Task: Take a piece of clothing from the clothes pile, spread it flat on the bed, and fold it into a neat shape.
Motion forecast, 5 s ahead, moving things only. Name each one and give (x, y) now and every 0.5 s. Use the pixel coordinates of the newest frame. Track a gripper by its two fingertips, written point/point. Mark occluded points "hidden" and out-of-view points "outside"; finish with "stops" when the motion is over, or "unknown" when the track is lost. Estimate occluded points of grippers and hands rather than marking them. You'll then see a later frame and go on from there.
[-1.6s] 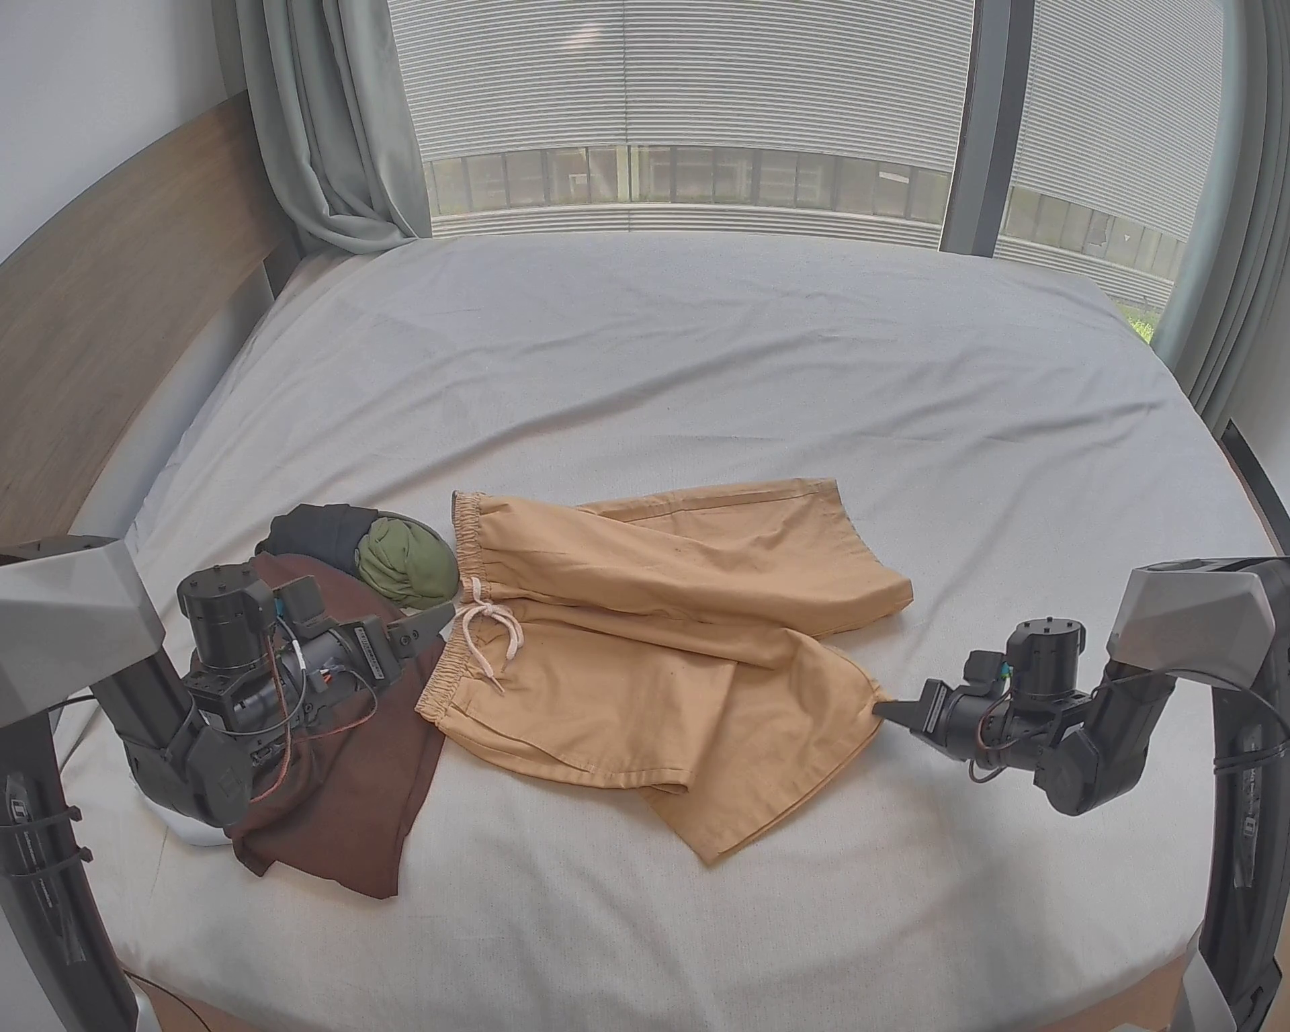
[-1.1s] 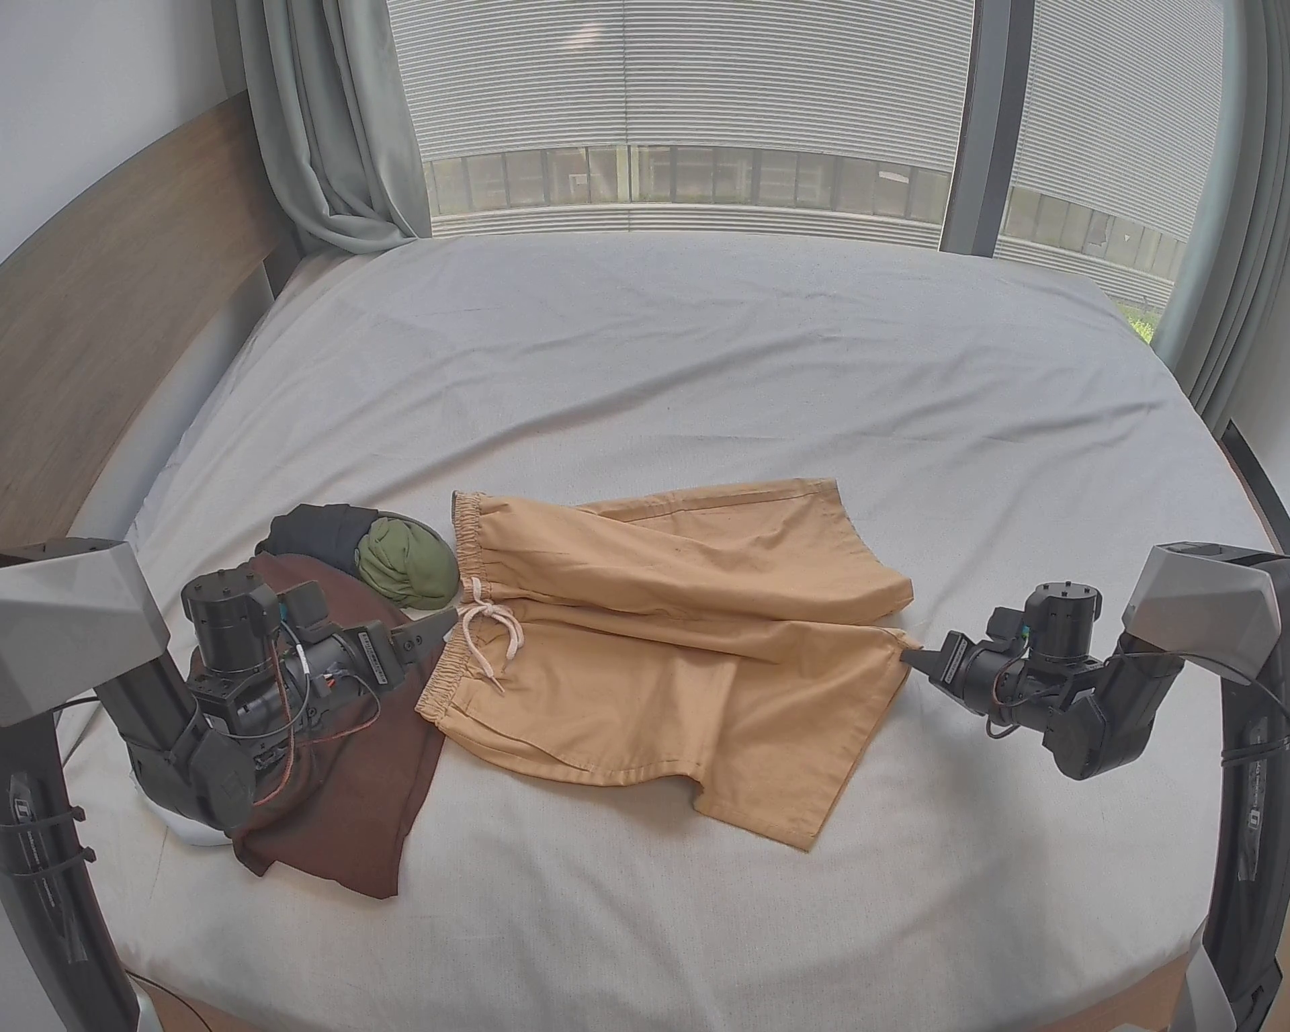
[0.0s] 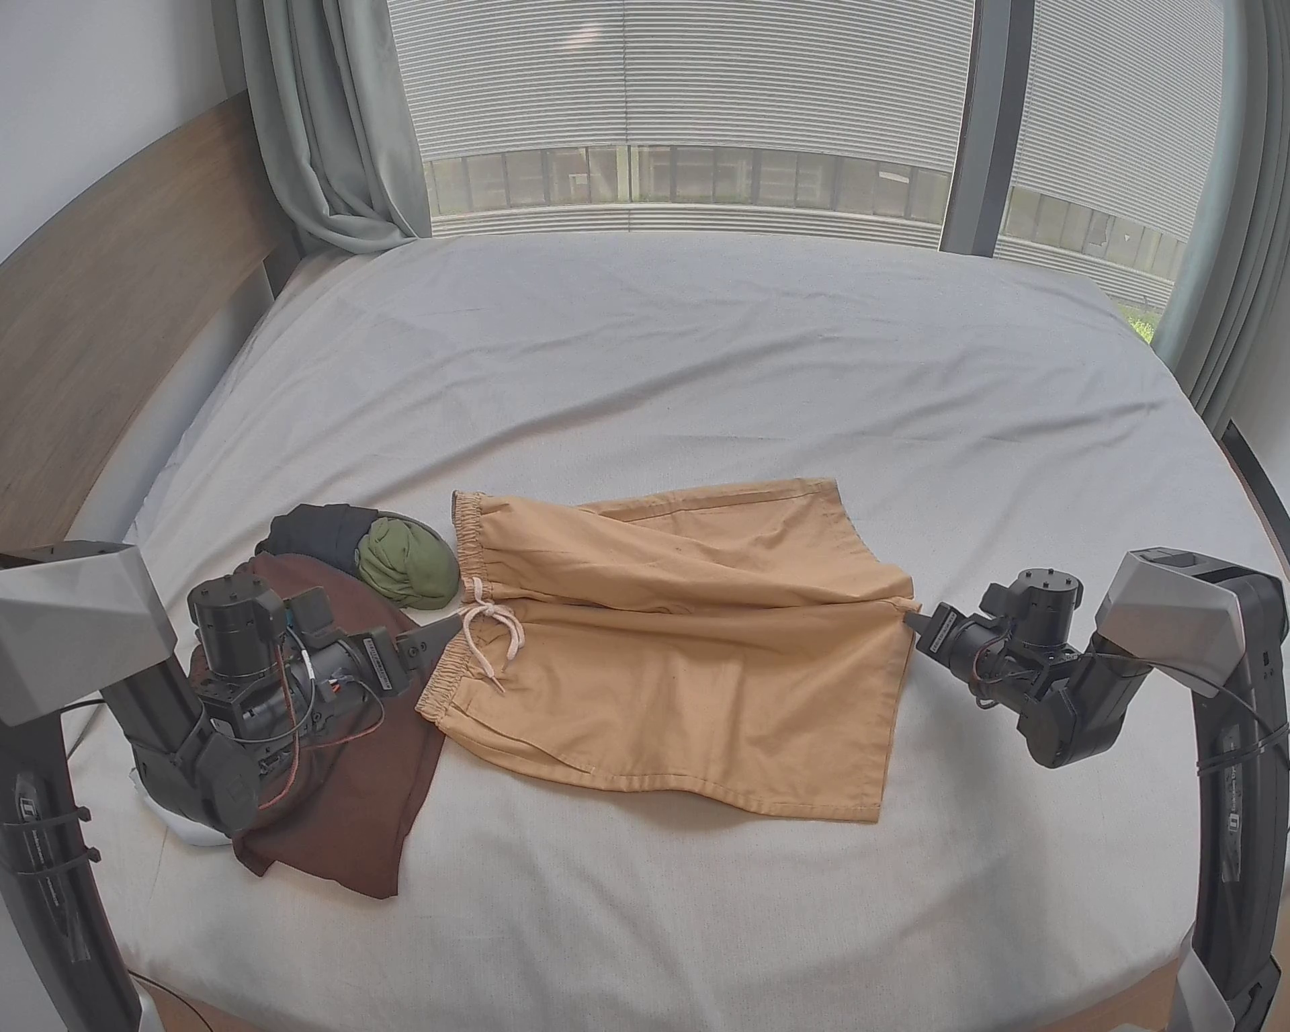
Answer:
robot's left gripper: (389, 631)/(456, 619) (390, 638)/(458, 626) (397, 671)/(463, 659) (408, 702)/(474, 690) (420, 703)/(483, 687) (433, 697)/(471, 688) (447, 691)/(452, 690) stops
robot's right gripper: (911, 614)/(913, 616) (895, 604)/(926, 624) (912, 566)/(964, 602) (908, 553)/(960, 589) (907, 548)/(959, 584) (907, 547)/(959, 582) (878, 677)/(940, 695) (848, 755)/(913, 765) (826, 787)/(892, 798) (822, 789)/(874, 802) (851, 794)/(855, 795)

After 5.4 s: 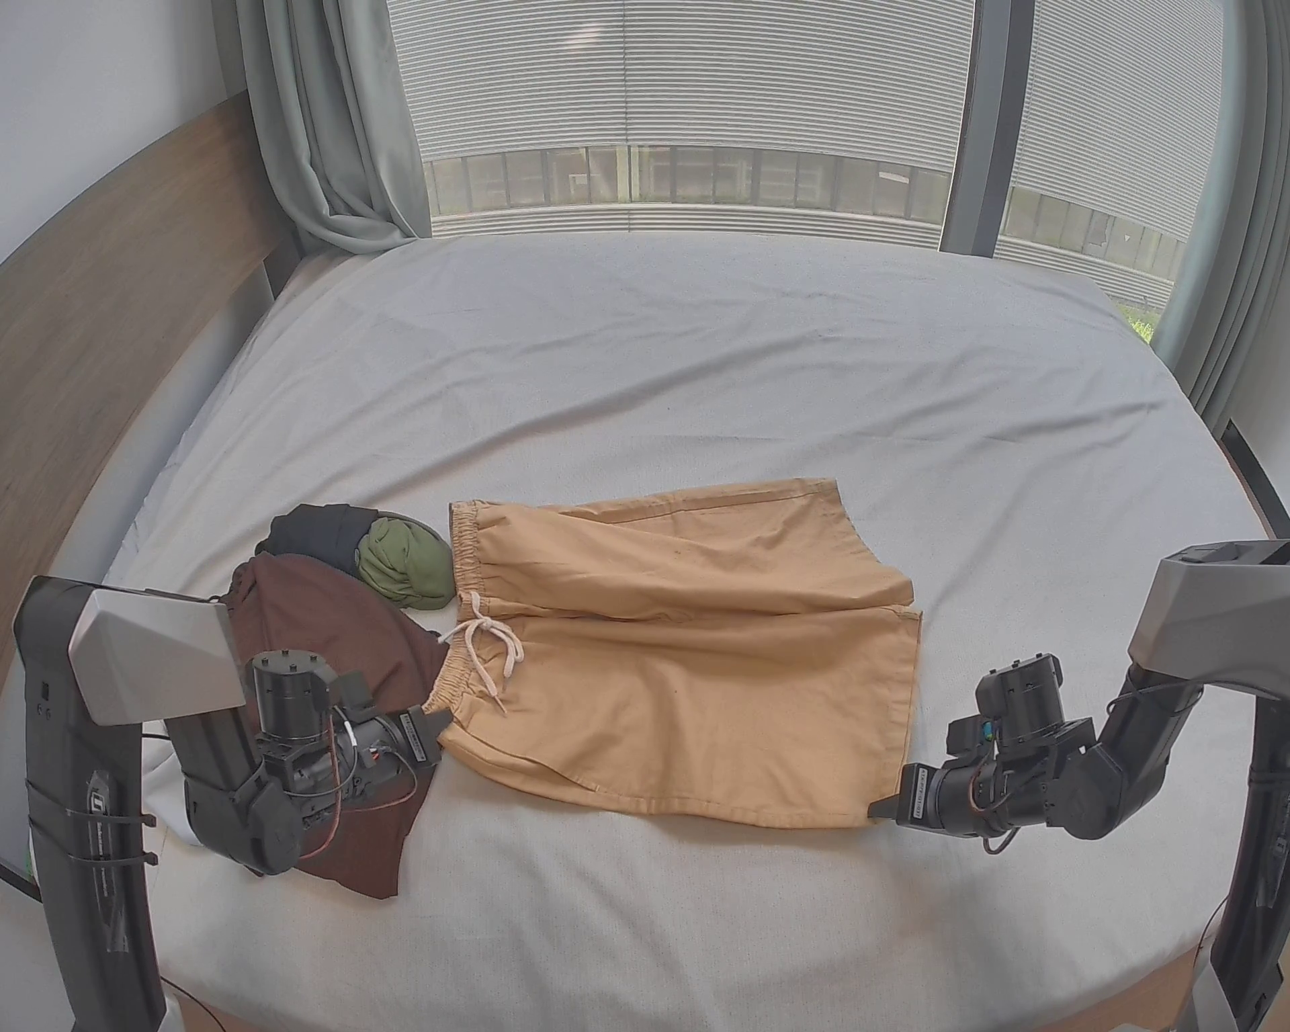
tan drawstring shorts: (685, 659) (691, 682) (693, 701) (688, 719) (684, 730) (682, 721) (676, 698) (678, 675) (687, 660) (695, 644) (700, 624)
robot's left gripper: (444, 713)/(449, 712) (433, 759)/(439, 758) (421, 809)/(427, 809) (416, 843)/(422, 844) (417, 867)/(423, 869) (422, 862)/(428, 864) (438, 795)/(444, 794) (436, 746)/(442, 745) (435, 717)/(440, 715) (432, 690)/(437, 687) (430, 669)/(434, 665)
robot's right gripper: (871, 805)/(875, 806) (919, 842)/(923, 842) (934, 871)/(938, 871) (941, 885)/(945, 885) (950, 897)/(954, 897) (949, 867)/(953, 867) (945, 780)/(949, 780) (947, 724)/(951, 724) (944, 665)/(947, 666) (936, 580)/(939, 582) (925, 499)/(929, 501)

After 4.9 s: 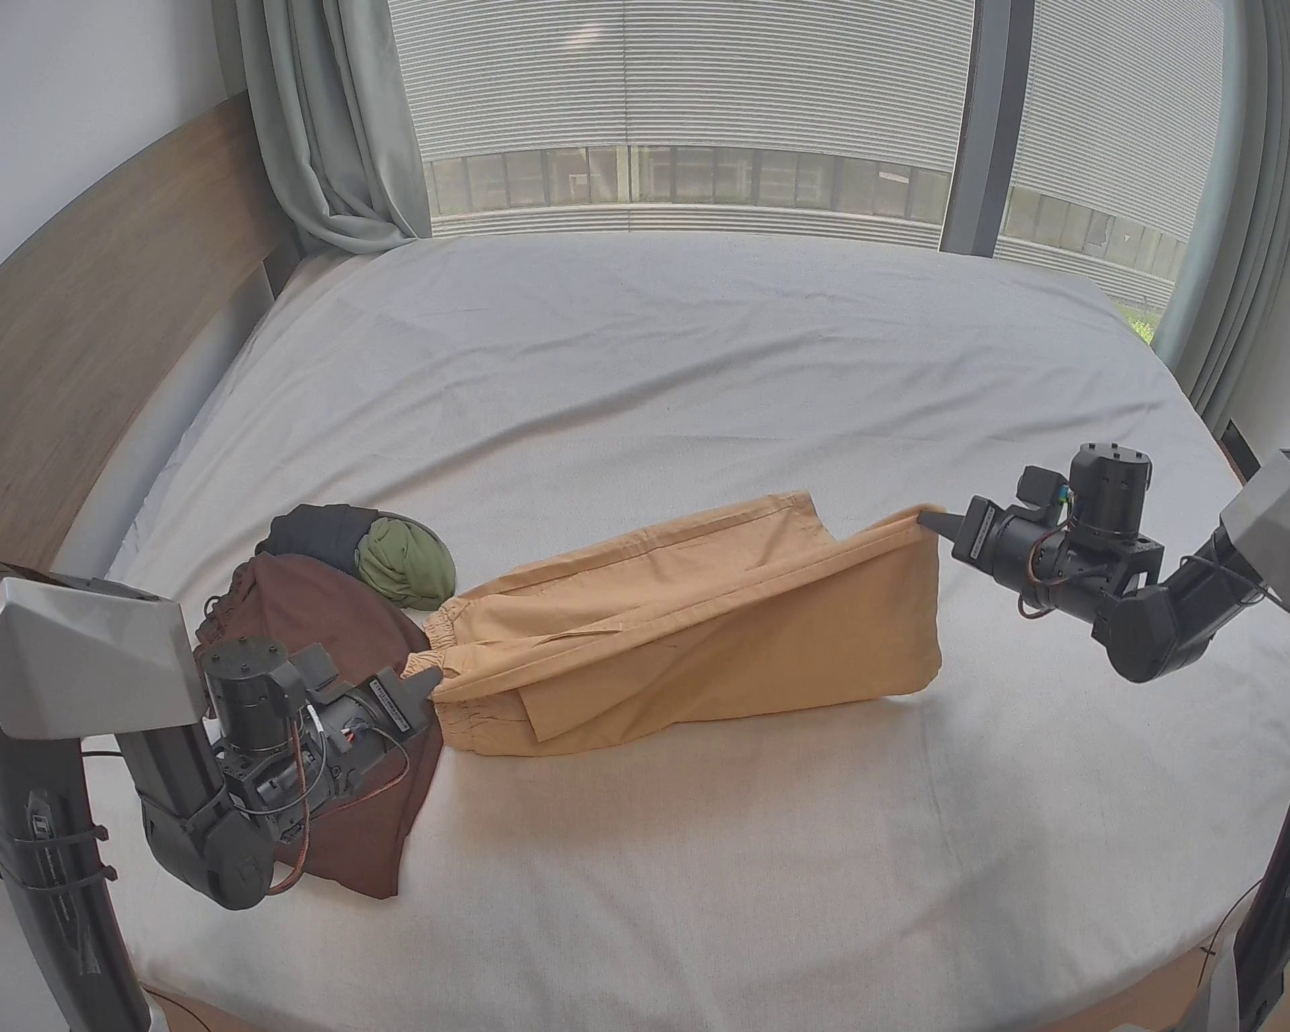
tan drawstring shorts: (701, 627) (695, 613) (691, 611) (686, 613) (681, 616) (675, 619) (661, 615) stops
robot's left gripper: (429, 673)/(434, 670) (427, 645)/(432, 641) (427, 637)/(431, 633) (425, 629)/(429, 624) (418, 628)/(422, 624) (410, 637)/(431, 615) (388, 638)/(433, 584) (410, 611)/(459, 564) (403, 592)/(475, 598) (401, 608)/(474, 614) (396, 627)/(467, 630)
robot's right gripper: (928, 514)/(931, 516) (910, 453)/(914, 455) (888, 449)/(892, 452) (863, 454)/(866, 456) (854, 462)/(858, 464) (847, 457)/(860, 464) (827, 456)/(882, 487) (838, 494)/(893, 526) (863, 529)/(913, 557) (849, 584)/(900, 610) (838, 623)/(889, 648)

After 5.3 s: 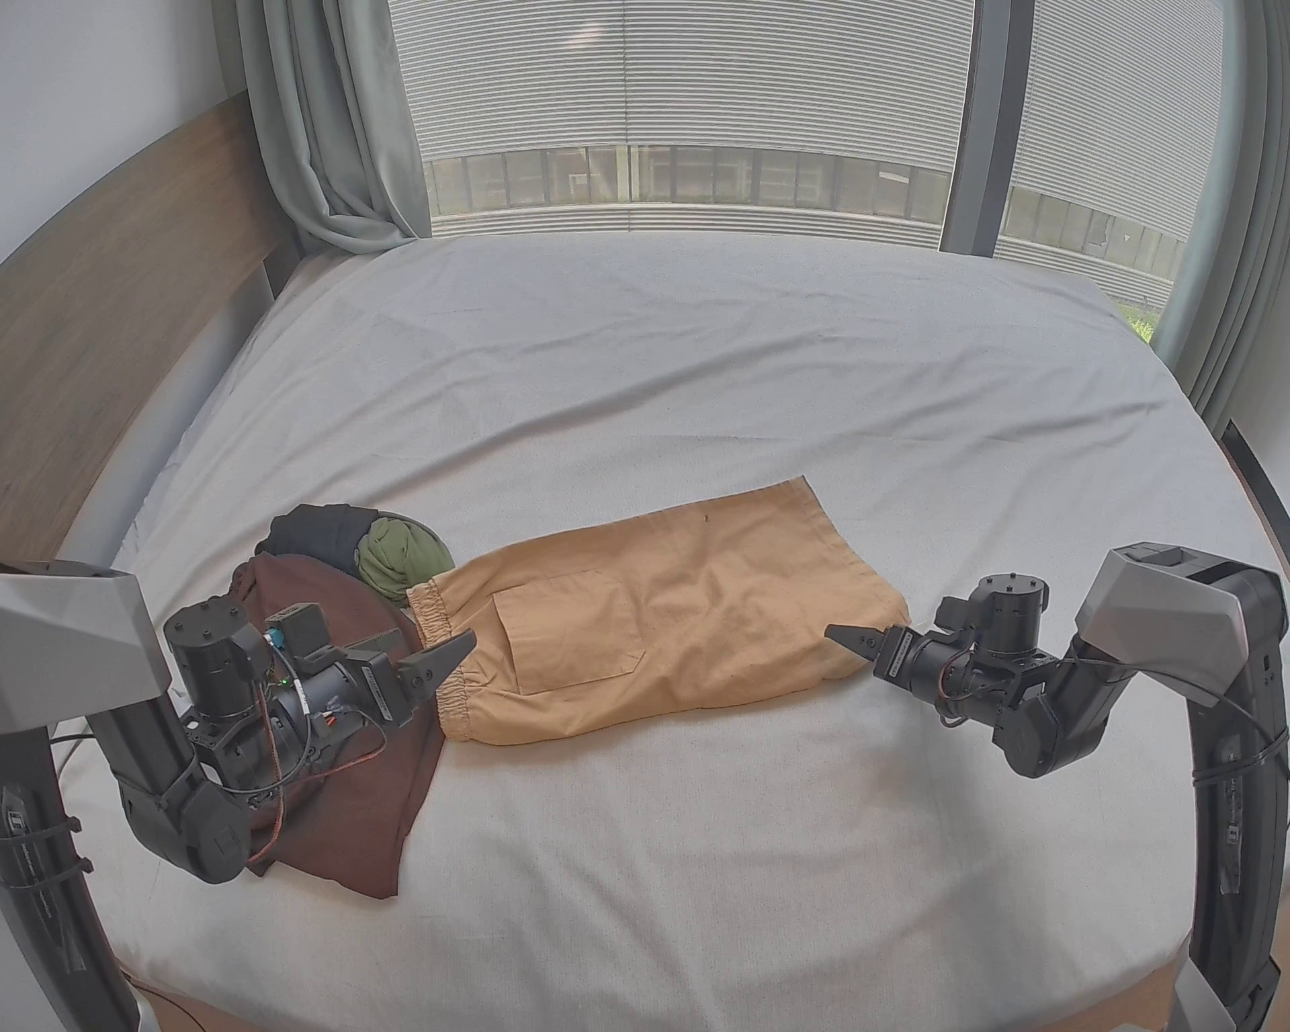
tan drawstring shorts: (661, 615) (661, 615) (661, 615) (661, 615) (684, 641) (708, 667) (729, 691) (746, 712) stops
robot's left gripper: (398, 632)/(469, 635) (399, 634)/(470, 637) (399, 633)/(470, 636) (401, 637)/(472, 639) (401, 647)/(470, 644) (401, 652)/(470, 648) (417, 660)/(477, 637) (429, 665)/(489, 642) (436, 655)/(496, 633) (447, 666)/(506, 647) (470, 695)/(528, 679)
robot's right gripper: (831, 628)/(883, 654) (803, 627)/(855, 656) (782, 608)/(831, 642) (803, 634)/(808, 638) (814, 646)/(817, 648) (848, 692)/(852, 694) (901, 737)/(905, 738) (899, 760)/(916, 765) (873, 824)/(940, 835) (837, 825)/(899, 822) (839, 757)/(894, 759)

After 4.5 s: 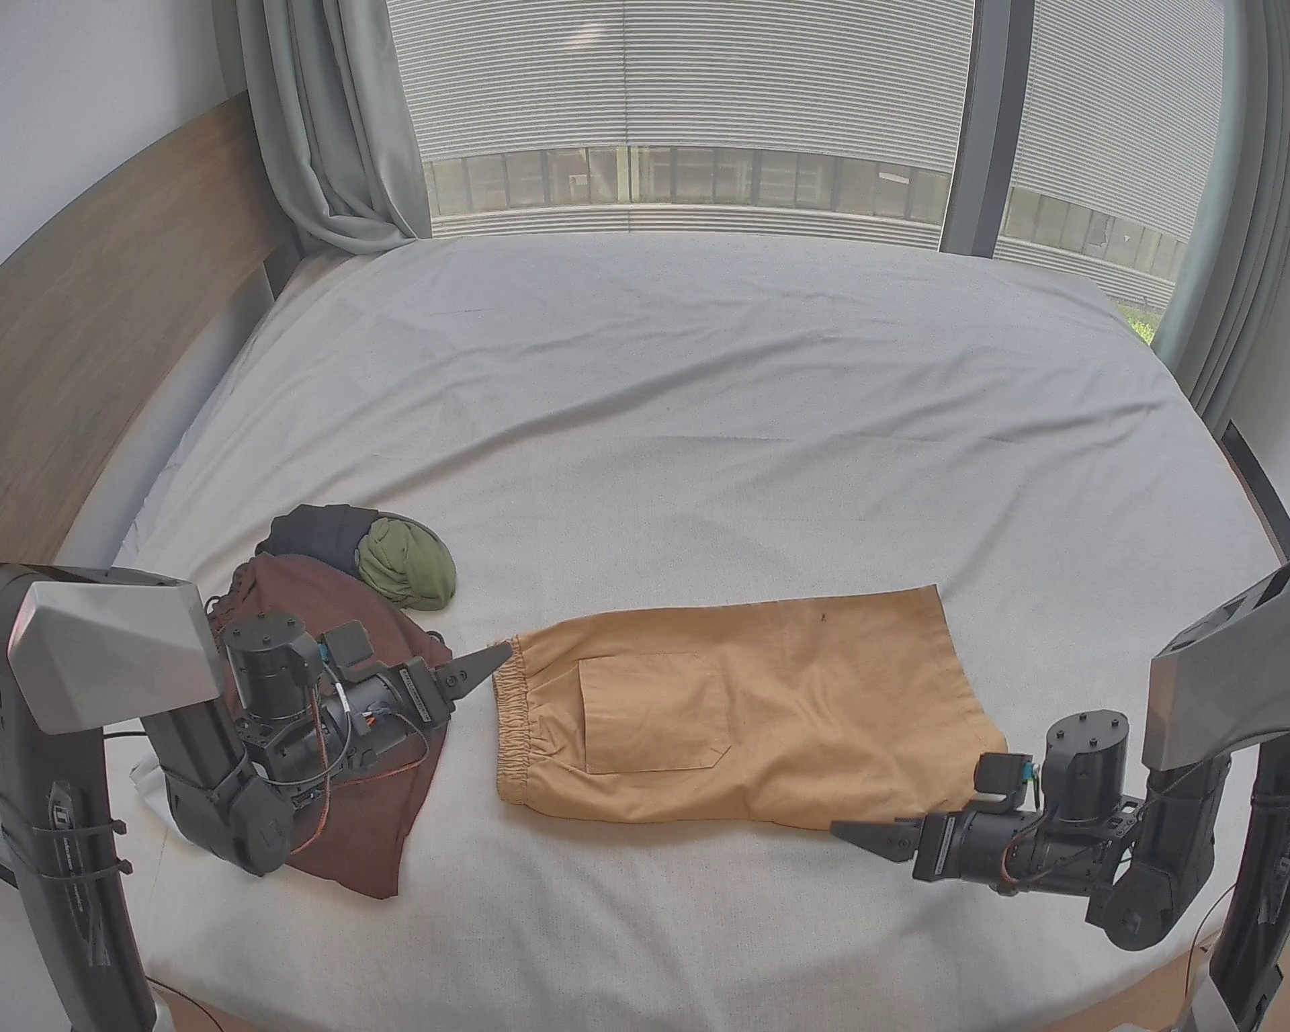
tan drawstring shorts: (746, 714) (746, 714) (746, 714) (746, 714) (746, 714) (739, 712) (733, 710) (704, 716) (655, 720) (613, 724) (617, 726)
robot's left gripper: (447, 666)/(506, 647) (470, 695)/(528, 679) (484, 719)/(537, 696) (502, 727)/(557, 706) (527, 719)/(580, 696) (544, 712)/(573, 696) (544, 686)/(551, 681) (518, 689)/(524, 685) (454, 690)/(461, 686) (407, 693)/(415, 689) (416, 683)/(424, 681)
robot's right gripper: (837, 825)/(899, 822) (839, 757)/(894, 759) (848, 748)/(902, 752) (847, 748)/(901, 752) (848, 747)/(902, 751) (848, 745)/(902, 750) (853, 741)/(907, 747) (850, 748)/(904, 753) (847, 755)/(901, 759) stops

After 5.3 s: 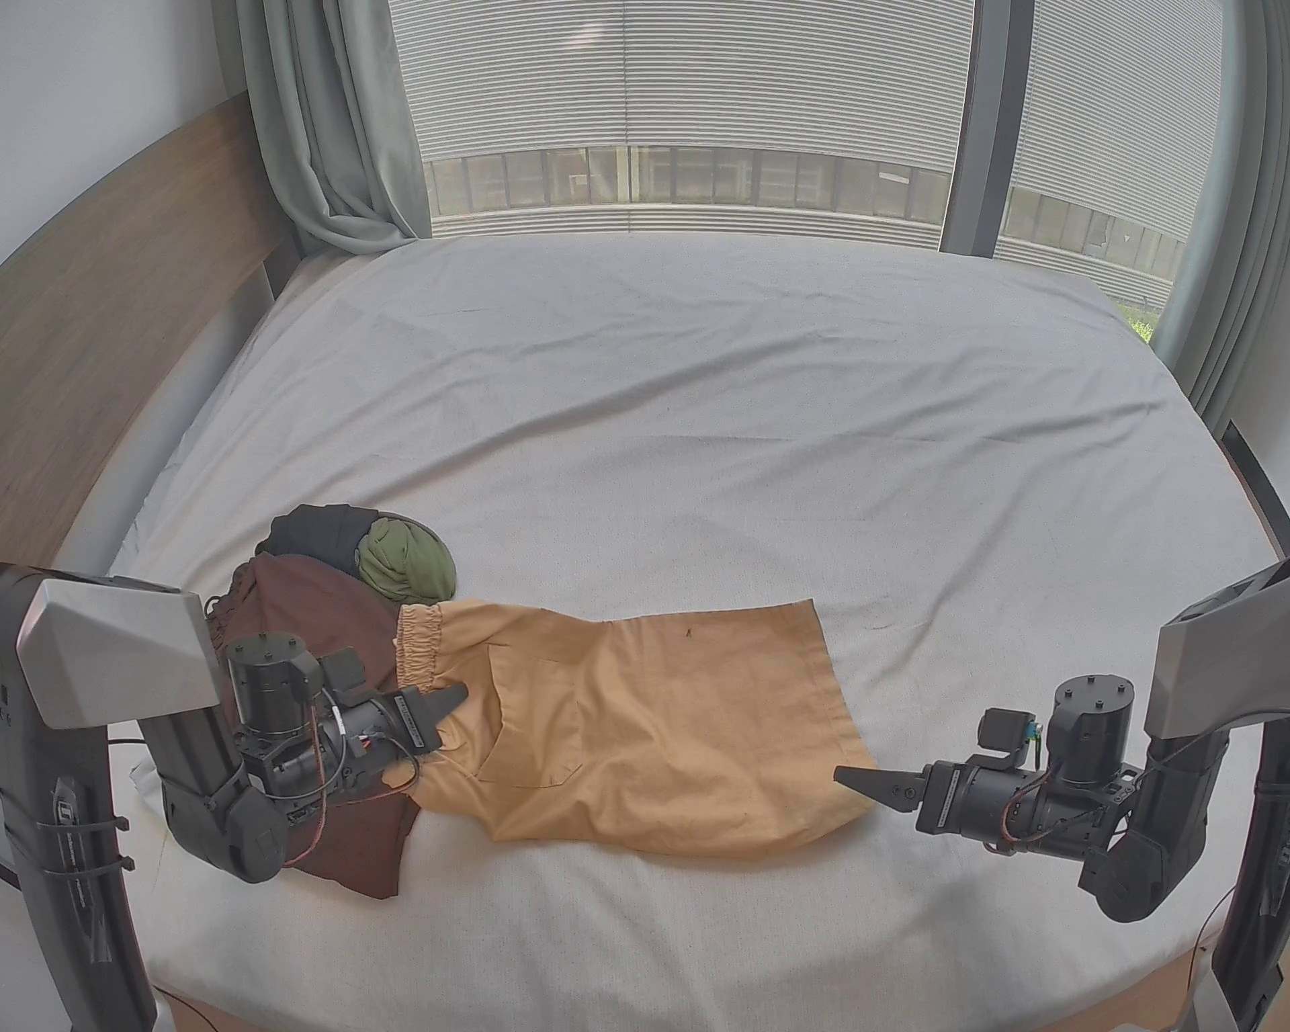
tan drawstring shorts: (635, 728) (661, 720) (689, 709) (707, 711) (717, 713) (723, 716) (728, 718) (732, 723) stops
robot's left gripper: (456, 690)/(464, 688) (538, 649)/(547, 646) (605, 626)/(614, 623) (654, 628)/(664, 625) (702, 627)/(712, 624) (744, 640)/(754, 636) (762, 659)/(772, 656) (740, 660)/(802, 640) (718, 662)/(794, 637) (649, 671)/(731, 652) (482, 658)/(551, 641)
robot's right gripper: (840, 768)/(896, 771) (840, 768)/(896, 772) (840, 766)/(896, 770) (844, 751)/(899, 757) (860, 724)/(913, 735) (874, 705)/(926, 718) (874, 704)/(926, 717) (874, 703)/(926, 717) (871, 709)/(924, 722) (864, 722)/(917, 734) (832, 756)/(890, 765)

